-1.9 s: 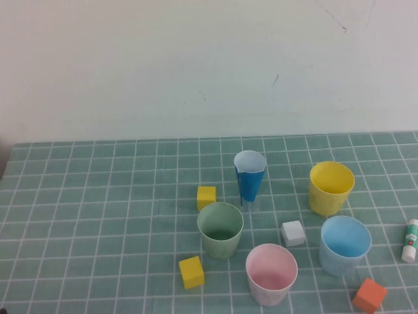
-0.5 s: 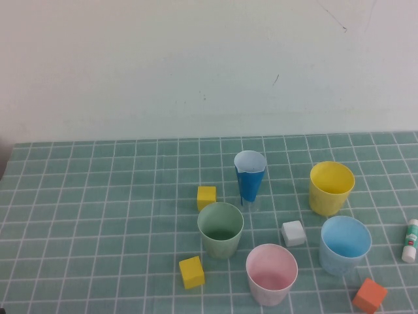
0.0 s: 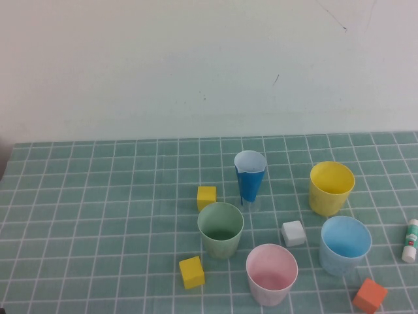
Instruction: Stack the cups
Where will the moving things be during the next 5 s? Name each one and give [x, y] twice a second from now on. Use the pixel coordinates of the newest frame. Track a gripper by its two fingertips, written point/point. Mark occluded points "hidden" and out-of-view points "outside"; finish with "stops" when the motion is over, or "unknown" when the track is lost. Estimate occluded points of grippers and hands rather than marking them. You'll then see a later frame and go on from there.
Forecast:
green cup: [221, 230] [221, 230] [221, 230] [221, 230] [221, 230] [221, 230] [221, 230] [221, 230] [221, 230] [229, 229] [239, 226]
robot's left gripper: outside outside outside outside outside [110, 165]/[110, 165] [189, 142]/[189, 142] [116, 172]/[116, 172] [197, 195]/[210, 199] [200, 210]/[225, 219] [204, 230]/[205, 230]

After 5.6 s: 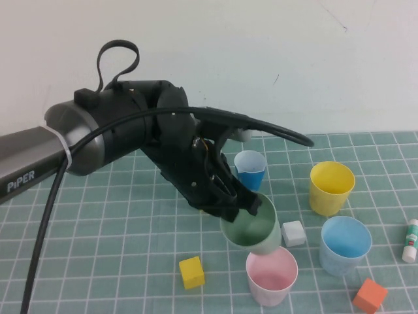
green cup: [251, 224] [262, 245] [273, 267] stops
yellow cup: [332, 188] [332, 188] [332, 188] [332, 188] [332, 188] [332, 188] [332, 188] [332, 188] [332, 187] [333, 184] [336, 177]
robot's left gripper: [232, 216]/[232, 216] [246, 240]/[246, 241] [243, 241]/[250, 245] [214, 171]/[216, 172] [96, 44]/[96, 44] [74, 225]/[74, 225] [69, 249]/[70, 249] [76, 266]/[76, 266] [83, 264]/[83, 264] [87, 266]/[87, 266] [87, 280]/[87, 280]
robot's right gripper: outside outside outside outside outside [370, 194]/[370, 194] [331, 164]/[345, 150] [333, 193]/[344, 180] [339, 186]/[339, 185] [340, 155]/[343, 151] [340, 183]/[352, 170]

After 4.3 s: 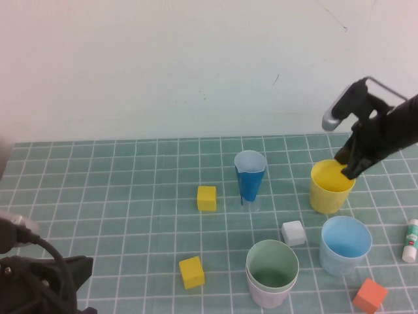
yellow cup: [332, 186] [335, 180] [337, 173] [350, 180] [372, 209] [367, 216] [353, 236] [350, 241] [348, 232] [325, 219] [280, 223]
light blue cup: [345, 245] [345, 245] [345, 245] [345, 245] [345, 245] [345, 245] [346, 248] [347, 249] [345, 241] [321, 230] [277, 235]
robot's left gripper: [87, 266]/[87, 266] [84, 274]/[84, 274] [89, 289]/[89, 289] [59, 257]/[59, 257] [95, 218]/[96, 218] [105, 216]/[105, 216] [105, 216]/[105, 216] [105, 216]/[105, 216] [108, 214]/[108, 214] [110, 211]/[110, 211] [110, 211]/[110, 211]
robot's right gripper: [339, 160]/[339, 160] [341, 170]/[353, 156] [344, 187]/[347, 185] [361, 154]/[362, 153] [384, 199]/[384, 199] [377, 194]/[377, 193] [360, 213]/[363, 210] [356, 215]/[365, 203] [350, 241]/[354, 237] [344, 165]/[345, 164] [282, 209]/[283, 207]

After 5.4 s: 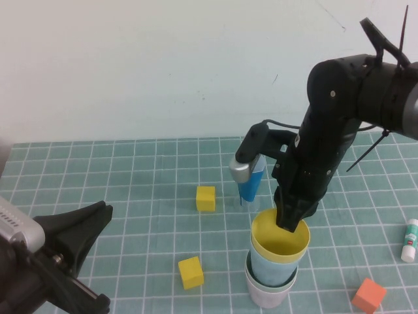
yellow cup: [279, 241] [277, 247] [275, 253] [274, 258] stops
light blue cup: [277, 252] [275, 256] [274, 260] [272, 264] stops
robot's left gripper: [110, 211]/[110, 211] [110, 211]/[110, 211] [113, 209]/[113, 209] [112, 210]/[112, 210] [109, 213]/[109, 213] [108, 214]/[108, 214] [81, 225]/[81, 225] [21, 258]/[21, 258] outside outside outside
robot's right gripper: [282, 223]/[283, 222] [276, 231]/[282, 218] [342, 118]/[343, 117] outside outside outside stops

